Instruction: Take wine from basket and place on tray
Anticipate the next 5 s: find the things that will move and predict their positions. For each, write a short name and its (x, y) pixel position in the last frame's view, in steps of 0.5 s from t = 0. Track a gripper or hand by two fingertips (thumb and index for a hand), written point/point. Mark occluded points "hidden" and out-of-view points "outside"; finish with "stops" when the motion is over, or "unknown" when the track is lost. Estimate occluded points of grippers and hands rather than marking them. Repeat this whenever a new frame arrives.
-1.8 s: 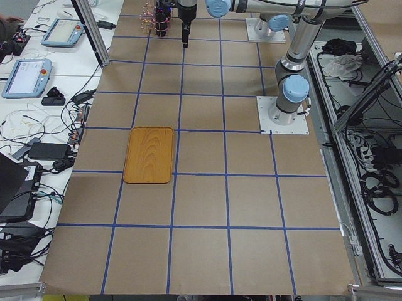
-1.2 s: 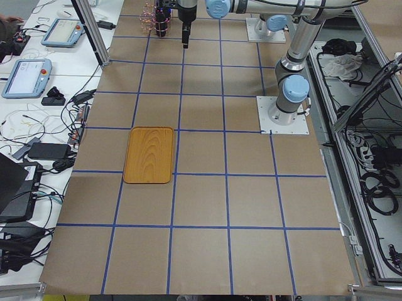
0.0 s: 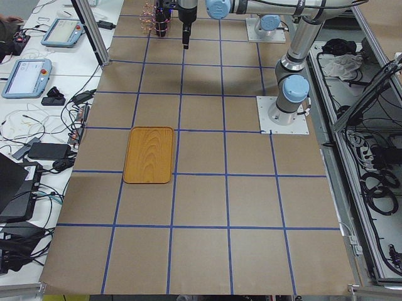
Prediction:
dark wine bottle: (166, 14) (166, 14) (166, 14) (166, 12) (166, 10) (166, 7) (184, 6) (200, 11) (202, 29) (205, 46) (207, 52)
robot's left gripper: (186, 49)/(188, 36) (187, 48)/(188, 35) (187, 48)/(188, 35) (187, 49)/(188, 36) (187, 49)/(189, 36) (187, 49)/(189, 36) (187, 49)/(188, 36) (185, 50)/(187, 37) (183, 57)/(182, 44) (179, 67)/(180, 53) (179, 71)/(180, 56)
robot's right gripper: outside outside outside outside outside outside outside outside (204, 14)/(205, 10) (203, 33)/(204, 29) (206, 39)/(208, 35)

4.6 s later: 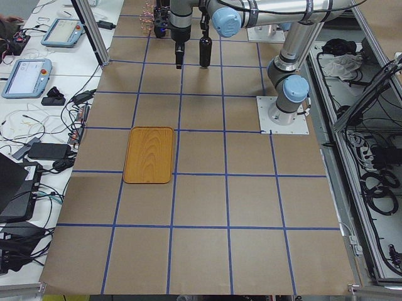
dark wine bottle: (205, 49) (208, 53) (209, 56) stops
robot's left gripper: (179, 69)/(180, 54) (179, 71)/(180, 56) (179, 70)/(180, 55) (180, 69)/(181, 55) (180, 70)/(182, 55) (185, 54)/(186, 40) (197, 38)/(198, 26) (210, 35)/(212, 24) (213, 42)/(215, 31) (213, 45)/(215, 35) (213, 43)/(214, 41)
robot's right gripper: (203, 34)/(205, 31) (206, 39)/(208, 36) (206, 41)/(208, 37) (205, 42)/(209, 33) (200, 28)/(203, 19) (193, 1)/outside outside outside outside stops

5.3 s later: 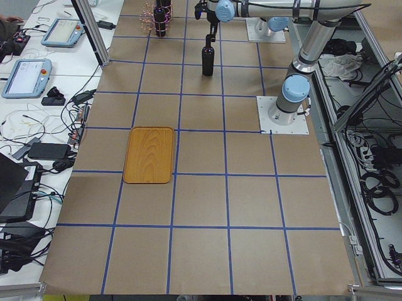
dark wine bottle: (208, 57) (208, 57) (209, 57) (209, 58) (202, 57) (192, 55) (173, 80) (154, 104) (147, 128) (145, 132) (144, 135)
person's hand: (19, 22)/(24, 21) (19, 22)/(24, 21) (19, 22)/(24, 21) (19, 22)/(24, 21) (19, 22)/(24, 21) (19, 22)/(24, 21) (29, 21)/(37, 19) (38, 20)/(48, 18) stops
robot's left gripper: (214, 42)/(214, 41) (213, 44)/(215, 36) (209, 44)/(211, 34) (210, 46)/(211, 38) (210, 43)/(211, 40) (194, 43)/(195, 39) (171, 61)/(173, 57) (154, 91)/(156, 86) (146, 116)/(148, 110) (144, 128)/(146, 122) (143, 129)/(146, 123)

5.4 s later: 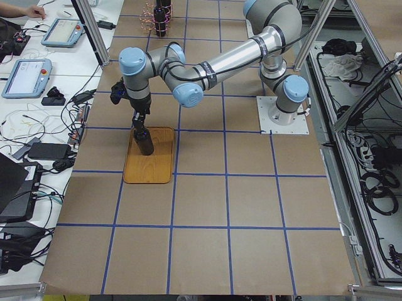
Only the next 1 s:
robot's left gripper: (143, 127)/(148, 114) (157, 105)/(162, 89) (171, 68)/(175, 53)

